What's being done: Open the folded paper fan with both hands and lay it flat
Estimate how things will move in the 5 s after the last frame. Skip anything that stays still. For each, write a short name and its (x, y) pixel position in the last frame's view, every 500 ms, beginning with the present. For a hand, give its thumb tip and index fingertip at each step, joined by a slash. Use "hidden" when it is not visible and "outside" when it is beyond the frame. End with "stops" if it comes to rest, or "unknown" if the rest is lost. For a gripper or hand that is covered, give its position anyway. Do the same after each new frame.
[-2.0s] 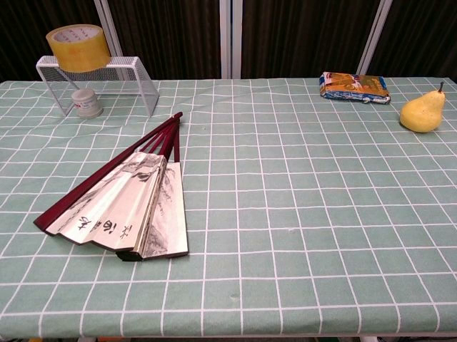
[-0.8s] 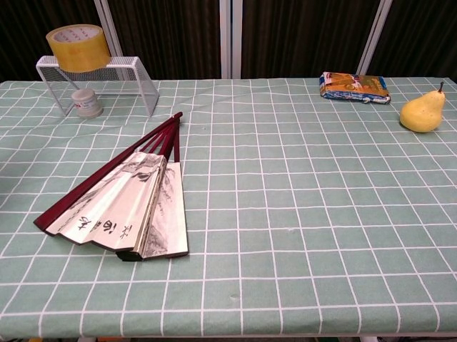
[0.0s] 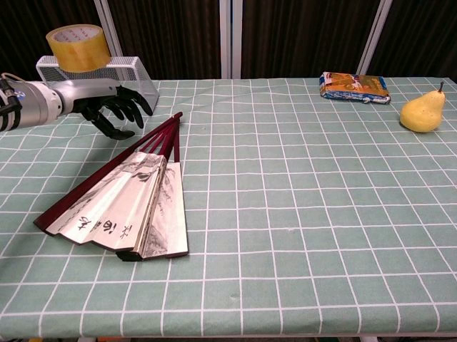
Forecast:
paper folding fan with dark red ribs: (127, 198) (127, 198) (134, 217) (134, 217) (133, 217) (133, 218) (129, 217) (128, 216) (127, 214) (115, 196) (95, 137)
left robot hand: (134, 133)/(151, 114) (151, 135)/(168, 115) (182, 137)/(201, 120) (164, 146)/(174, 131) (177, 155)/(179, 143) (180, 165)/(183, 144) (177, 161)/(179, 141) (171, 155)/(174, 143) (164, 154)/(169, 143) (155, 135)/(159, 123) (134, 69)/(138, 58)

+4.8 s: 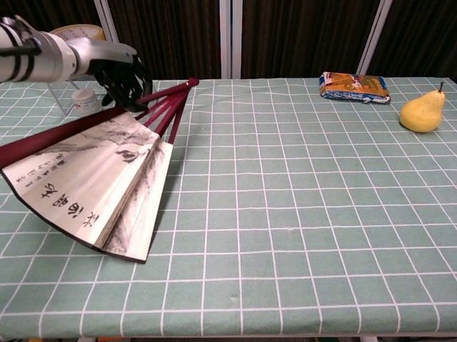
paper folding fan with dark red ribs: (99, 173) (89, 82) (117, 66) (139, 52) (136, 47) (139, 43) (151, 40) (182, 34) (206, 31) (209, 38) (208, 46)
left robot hand: (146, 108)/(149, 96) (117, 10)/(121, 1) outside outside outside outside outside outside outside (111, 8)/(102, 0) (108, 21)/(104, 8)
right robot hand: outside outside outside (259, 83)/(237, 41) (232, 75)/(220, 40) (217, 70)/(221, 37) (212, 66)/(223, 34) (226, 49)/(236, 22) (256, 31)/(266, 8) (288, 18)/(301, 1) (318, 6)/(333, 0)

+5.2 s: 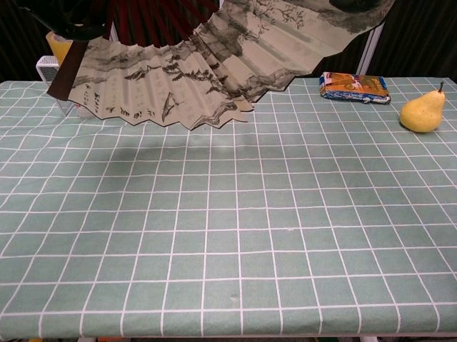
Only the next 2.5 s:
paper folding fan with dark red ribs: (207, 48) (206, 56) (213, 64) (254, 103) (271, 125) (282, 153)
left robot hand: (106, 30)/(106, 13) (114, 57)/(123, 30) (126, 85)/(140, 57) (124, 124)/(169, 73) (123, 135)/(179, 66) (84, 116)/(119, 43)
right robot hand: (331, 2)/(346, 0) (356, 0)/(371, 0) (366, 9)/(386, 1) (391, 51)/(373, 27) (413, 94)/(396, 75) (424, 145)/(396, 86)

